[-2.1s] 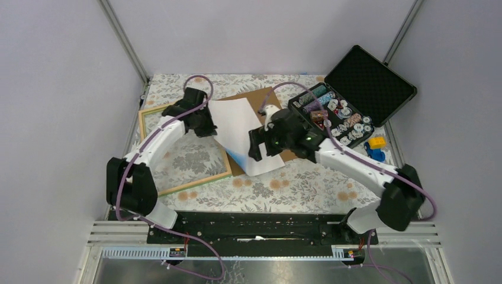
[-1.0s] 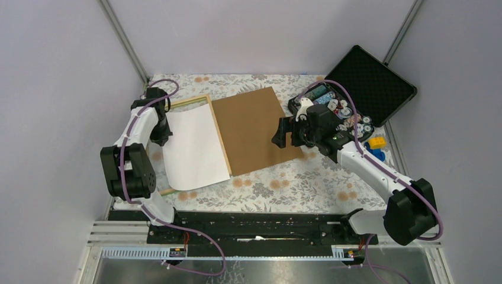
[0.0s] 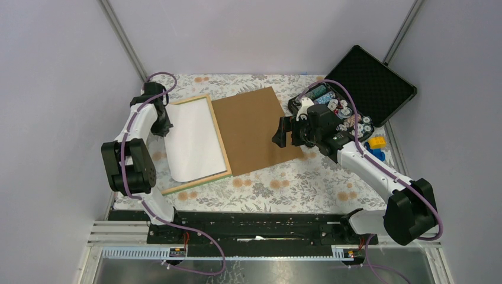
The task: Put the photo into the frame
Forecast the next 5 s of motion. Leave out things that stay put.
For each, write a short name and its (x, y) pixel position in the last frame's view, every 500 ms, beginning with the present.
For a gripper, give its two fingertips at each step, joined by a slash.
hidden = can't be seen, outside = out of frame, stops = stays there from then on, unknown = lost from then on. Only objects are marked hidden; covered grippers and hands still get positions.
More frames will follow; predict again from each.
white-backed photo: (192, 141) (186, 143) (183, 144) stops
robot's left gripper: (163, 135)/(163, 135) (151, 135)/(168, 130) (132, 109)/(157, 98) (199, 131)/(220, 124) (253, 155)/(273, 155) (255, 161)/(273, 158) (256, 159)/(274, 155) (255, 157)/(272, 151) stops
robot's right gripper: (273, 139)/(291, 135) (273, 139)/(291, 135) (273, 139)/(291, 135) (274, 144)/(292, 141) (282, 154)/(300, 155) (304, 146)/(317, 156) (299, 147)/(308, 155) (292, 146)/(298, 153) (297, 144)/(307, 150) (296, 148)/(305, 154) (293, 145)/(301, 152)

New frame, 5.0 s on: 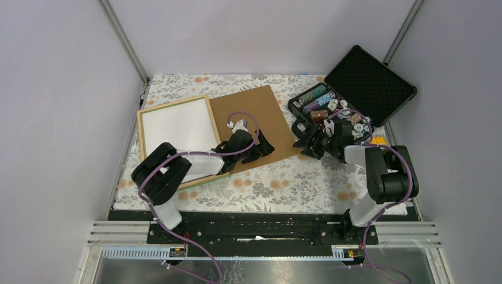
brown backing board: (253, 128) (250, 126) (249, 124) (248, 123) (248, 122) (247, 121) (246, 111) (261, 108) (271, 110) (255, 115) (248, 122)
robot's left gripper: (257, 155)/(273, 148) (260, 156)/(277, 153) (259, 152)/(278, 158) (261, 151)/(276, 165) (264, 144)/(274, 152) (269, 146)/(271, 148) (265, 137)/(265, 138) (262, 137)/(262, 137) (263, 144)/(263, 144) (244, 143)/(244, 143) (229, 151)/(229, 150)
robot's right gripper: (293, 145)/(300, 152) (292, 143)/(297, 151) (292, 139)/(296, 148) (292, 137)/(296, 146) (292, 136)/(296, 145) (293, 134)/(296, 143) (306, 107)/(320, 112) (283, 136)/(297, 140) (273, 166)/(289, 158) (276, 152)/(292, 154) (273, 158)/(279, 171)

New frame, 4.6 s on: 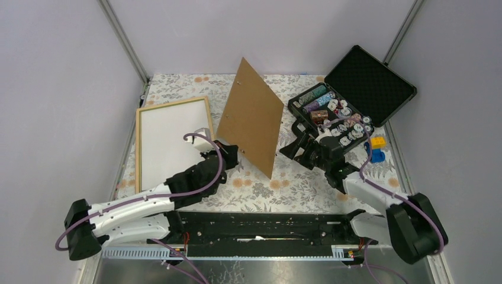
white-backed photo: (176, 145) (176, 145) (176, 145) (176, 145) (176, 145) (176, 145) (176, 145) (185, 145) (201, 146) (206, 147) (207, 147)
wooden picture frame: (176, 145) (176, 145) (176, 145) (176, 145) (176, 145) (176, 145) (176, 145) (185, 145) (201, 146) (206, 147) (207, 147)
brown backing board: (251, 117) (246, 124) (239, 126) (250, 117) (270, 97) (273, 103) (275, 109) (276, 112) (279, 113) (283, 114) (254, 129)
robot's left gripper: (236, 145)/(236, 145) (229, 152)/(229, 152) (224, 151)/(224, 151) (217, 167)/(232, 159) (197, 161)/(218, 153) (205, 144)/(220, 137) (210, 143)/(221, 138) (217, 140)/(224, 137) (235, 139)/(242, 136) (238, 139)/(253, 136) (207, 131)/(228, 128)
robot's right gripper: (280, 150)/(293, 157) (272, 155)/(275, 167) (269, 150)/(269, 151) (277, 133)/(277, 133) (299, 116)/(299, 116) (304, 127)/(304, 127) (304, 130)/(304, 130) (304, 132)/(304, 132) (305, 132)/(305, 132) (311, 131)/(311, 131) (287, 138)/(287, 138)

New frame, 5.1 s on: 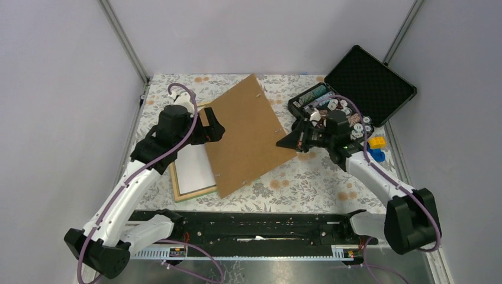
brown backing board: (243, 134) (225, 144) (215, 141) (210, 140) (206, 142) (211, 143) stops
robot's left gripper: (202, 132)/(224, 129) (186, 141)/(210, 137) (183, 140)/(207, 134) (162, 157)/(174, 139) (164, 157)/(176, 139) (165, 149)/(178, 133) (175, 139)/(187, 124) (174, 140)/(188, 126) (172, 145)/(187, 131) (176, 147)/(192, 134) (180, 149)/(196, 136)
robot's right gripper: (277, 143)/(277, 143) (253, 151)/(253, 151) (245, 150)/(245, 150) (241, 150)/(241, 150) (237, 151)/(237, 151) (245, 152)/(245, 152) (249, 156)/(249, 156) stops

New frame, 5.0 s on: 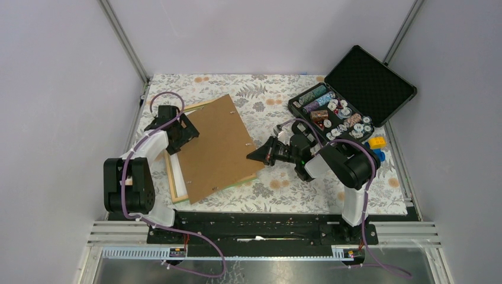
brown backing board: (214, 146) (214, 146) (214, 146) (214, 146) (213, 145) (209, 144) (204, 143) stops
robot's left gripper: (180, 149)/(196, 136) (169, 147)/(185, 134) (171, 149)/(187, 136) (174, 148)/(190, 135) (176, 151)/(191, 137) (173, 151)/(189, 137) (157, 151)/(169, 133) (162, 160)/(172, 142) (162, 158)/(172, 141) (160, 152)/(171, 135) (165, 154)/(175, 137)
robot's right gripper: (247, 156)/(247, 156) (246, 157)/(246, 157) (246, 157)/(246, 157) (246, 157)/(246, 157) (246, 157)/(246, 157) (241, 156)/(241, 156) (236, 154)/(236, 154) (229, 154)/(229, 154) (226, 158)/(237, 160) (238, 155)/(256, 153) (243, 153)/(249, 152)

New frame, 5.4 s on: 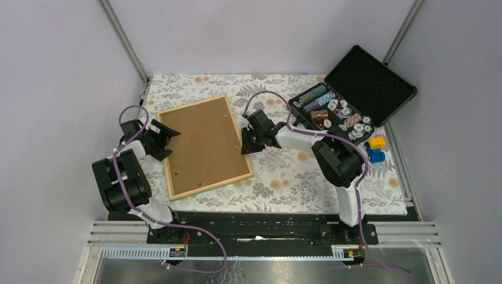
wooden picture frame: (202, 146) (202, 146) (202, 145) (213, 145) (229, 148) (237, 150) (237, 149) (237, 149) (238, 149) (242, 149) (246, 149)
brown backing board: (202, 146) (202, 146) (202, 145) (213, 145) (229, 148) (237, 150) (237, 149) (237, 149) (238, 149) (242, 149) (246, 149)
robot's left gripper: (172, 151)/(180, 133) (169, 149)/(179, 133) (159, 159)/(167, 140) (173, 146)/(185, 131) (195, 151)/(209, 138) (191, 139)/(205, 125) (198, 139)/(208, 124) (199, 137)/(209, 123) (200, 139)/(211, 126) (203, 142)/(212, 128) (200, 143)/(208, 128)
robot's right gripper: (242, 154)/(246, 153) (240, 157)/(247, 155) (237, 157)/(250, 154) (241, 161)/(252, 160) (269, 157)/(282, 159) (275, 137)/(278, 137) (272, 142)/(276, 142) (267, 142)/(277, 142) (263, 143)/(277, 142) (266, 139)/(281, 139) (257, 112)/(273, 111)

